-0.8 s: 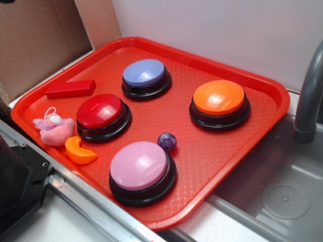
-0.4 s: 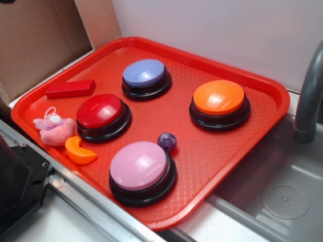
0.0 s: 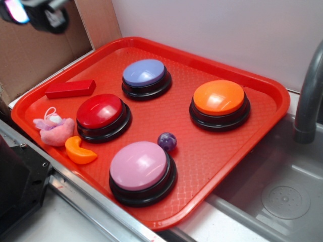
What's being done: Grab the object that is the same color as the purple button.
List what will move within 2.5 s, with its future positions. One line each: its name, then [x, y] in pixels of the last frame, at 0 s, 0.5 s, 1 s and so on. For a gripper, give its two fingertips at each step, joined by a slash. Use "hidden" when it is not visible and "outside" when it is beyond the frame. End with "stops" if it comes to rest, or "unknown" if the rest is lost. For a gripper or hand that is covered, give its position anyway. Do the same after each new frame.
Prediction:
purple marble: [167, 142] [167, 142] [167, 142] [166, 142] [165, 142] [161, 119]
robot's right gripper: [32, 23]/[61, 29] [108, 83]/[146, 89] [146, 121]/[184, 131] [160, 144]/[197, 159] [164, 147]/[190, 158] [156, 108]/[179, 118]

